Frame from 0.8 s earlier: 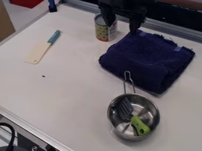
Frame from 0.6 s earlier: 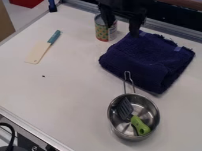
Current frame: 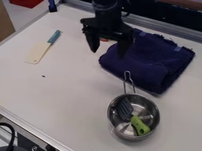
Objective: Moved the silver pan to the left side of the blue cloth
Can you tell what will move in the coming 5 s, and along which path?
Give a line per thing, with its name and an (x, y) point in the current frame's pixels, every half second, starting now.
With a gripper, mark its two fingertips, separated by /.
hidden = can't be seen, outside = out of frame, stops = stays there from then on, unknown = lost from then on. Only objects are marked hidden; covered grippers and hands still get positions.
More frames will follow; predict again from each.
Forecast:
silver pan: (134, 115) (134, 115) (134, 115) (134, 115) (134, 116) (133, 117) (124, 113) (103, 83) (81, 63) (67, 56) (66, 56)
green-handled spatula: (133, 117) (133, 117) (133, 117) (133, 117) (133, 118) (131, 120) (122, 117) (100, 85) (79, 64) (65, 58) (64, 57)
black robot gripper: (94, 53)/(121, 59) (82, 80)/(109, 89) (86, 95)/(113, 103) (90, 111)/(118, 118) (97, 122)/(117, 127) (103, 124)/(110, 125) (96, 118)/(102, 120) (76, 88)/(82, 91) (58, 68)/(63, 71) (46, 61)/(50, 63) (45, 61)/(50, 62)

